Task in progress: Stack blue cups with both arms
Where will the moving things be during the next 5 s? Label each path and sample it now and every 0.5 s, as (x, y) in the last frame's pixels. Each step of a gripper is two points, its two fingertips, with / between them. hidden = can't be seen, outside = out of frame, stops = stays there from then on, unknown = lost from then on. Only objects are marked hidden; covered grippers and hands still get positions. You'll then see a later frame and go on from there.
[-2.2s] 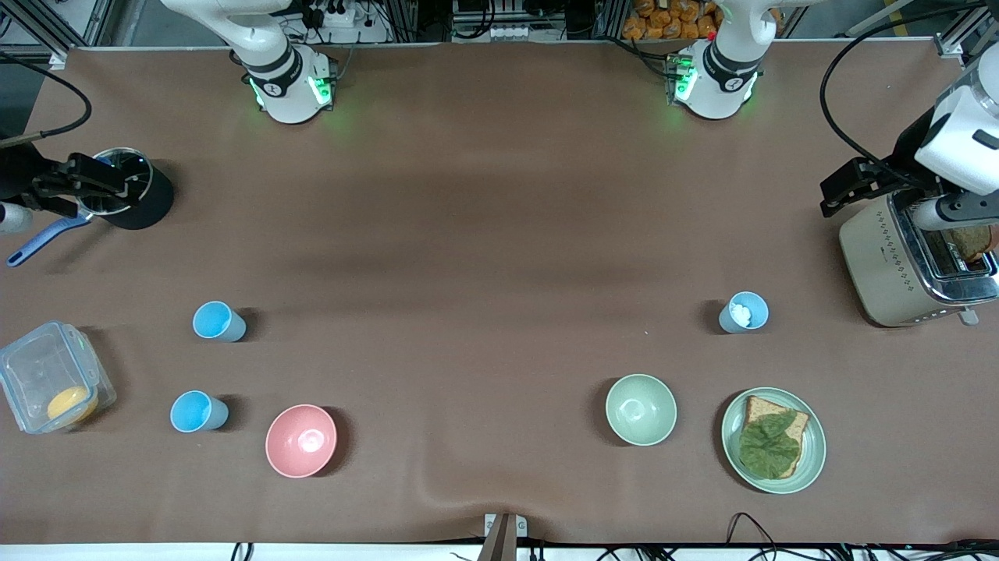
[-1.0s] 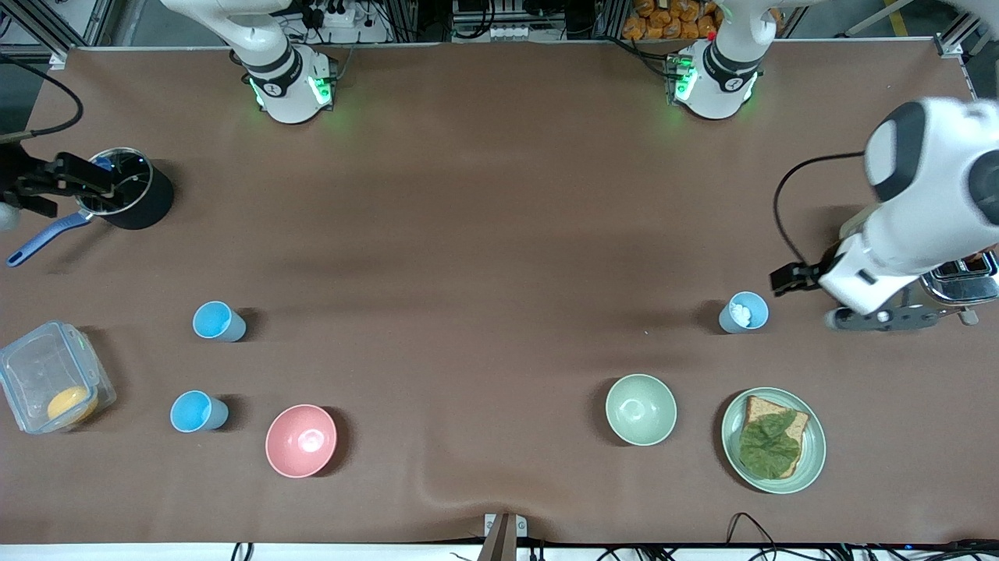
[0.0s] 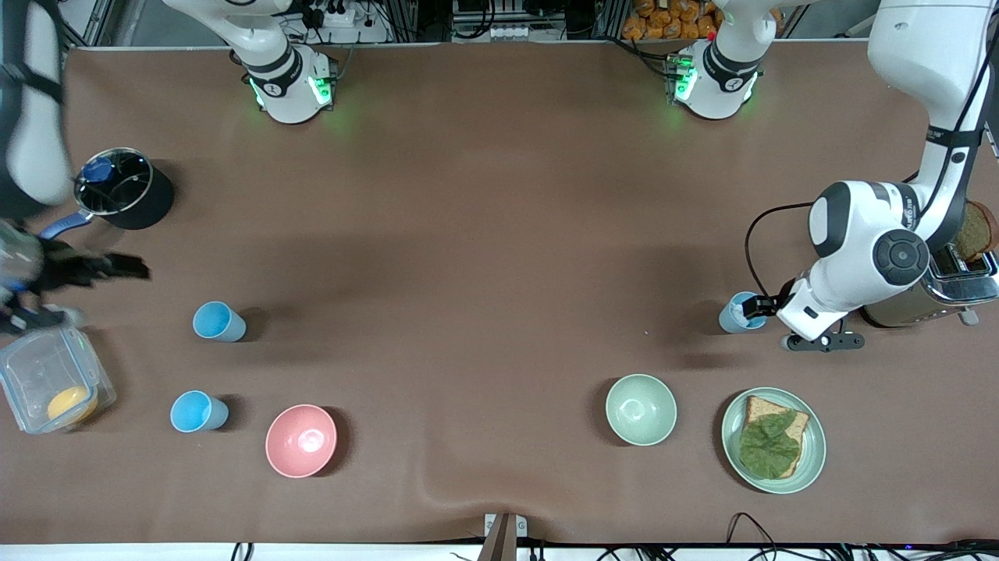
blue cup: (219, 321) (219, 321) (219, 321) (219, 321) (219, 321) (216, 316) (222, 315) (239, 319) (256, 323) (262, 324) (238, 319)
robot's left gripper: (749, 316)/(787, 314) (747, 317)/(778, 316) (759, 317)/(760, 317) (760, 319)/(762, 319) (763, 322)/(764, 322) stops
robot's right gripper: (90, 278)/(142, 271) (177, 321)/(222, 312) (154, 316)/(197, 313) (175, 320)/(215, 318) (188, 319)/(222, 318) (206, 318)/(210, 318) (210, 317)/(211, 317) (231, 322)/(233, 323) (250, 324)/(252, 324) stops

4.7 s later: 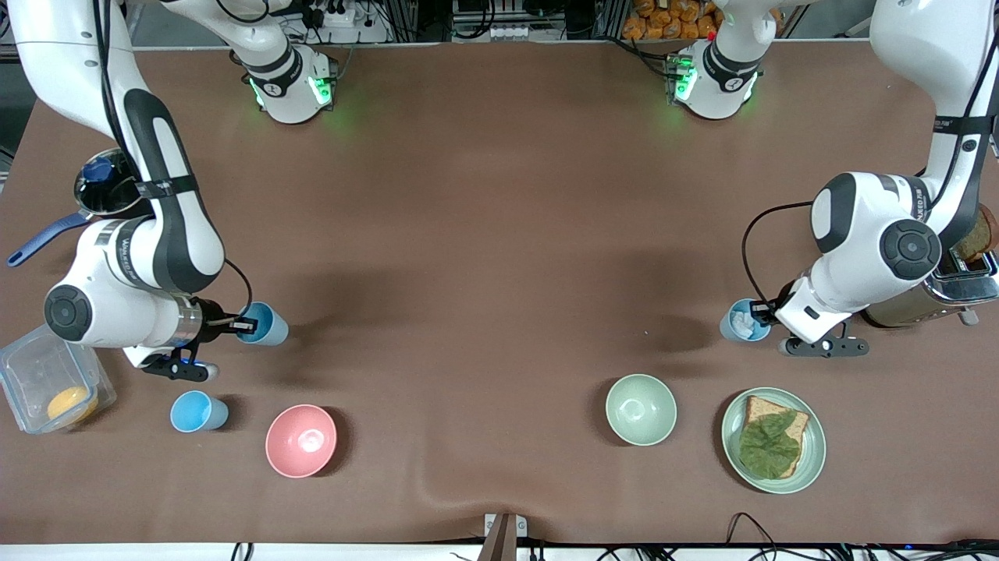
blue cup: (262, 324) (227, 317) (213, 312) (224, 314) (235, 319) (246, 327) (258, 335) (289, 344) (309, 357) (318, 372) (339, 375)
pale blue cup: (745, 321) (750, 322) (723, 318) (650, 302) (596, 293) (559, 290) (523, 287) (508, 290) (501, 291) stops
robot's left gripper: (763, 323)/(765, 323) (769, 326)/(771, 326) (743, 320)/(745, 320) (660, 299)/(661, 299) (605, 287)/(606, 286) (574, 281)/(575, 281) (537, 281)/(538, 280) (518, 285)/(519, 284) (512, 285)/(513, 285) (503, 290)/(517, 283) (493, 303)/(532, 285)
robot's right gripper: (251, 324)/(253, 324) (223, 320)/(224, 320) (203, 312)/(204, 312) (210, 314)/(212, 314) (237, 318)/(238, 319) (251, 320)/(251, 321) (263, 327)/(263, 328) (294, 335)/(294, 336) (304, 349)/(305, 350) (326, 368)/(326, 370) (328, 368)/(328, 370)

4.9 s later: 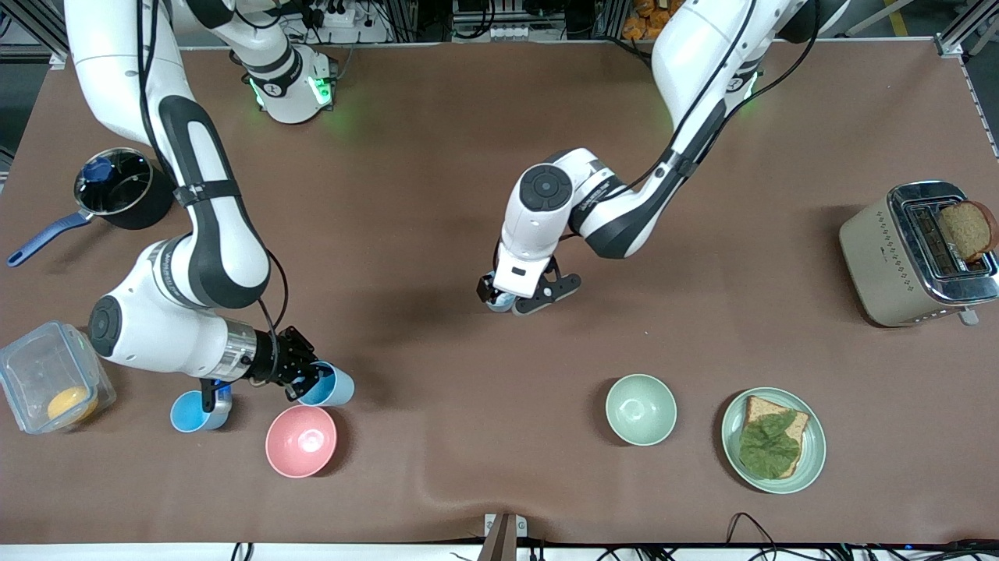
blue cup: (326, 385) (384, 340) (443, 295) (492, 259) (495, 268) (498, 277) stops
robot's left gripper: (492, 300)/(527, 283) (539, 334)/(578, 311) (629, 355)/(675, 336) (717, 350)/(770, 341) (802, 340)/(862, 339) (836, 302)/(898, 300) (859, 224)/(928, 224) (851, 210)/(919, 210) (832, 206)/(901, 210) (835, 206)/(904, 209) (814, 204)/(881, 201)
robot's right gripper: (329, 369)/(329, 371) (334, 334)/(334, 335) (399, 282)/(400, 283) (477, 265)/(479, 265) (477, 278)/(478, 278) (479, 279)/(481, 279) (484, 279)/(486, 280) (476, 281)/(497, 284) (426, 293)/(472, 300) (295, 299)/(347, 297) (170, 244)/(227, 235)

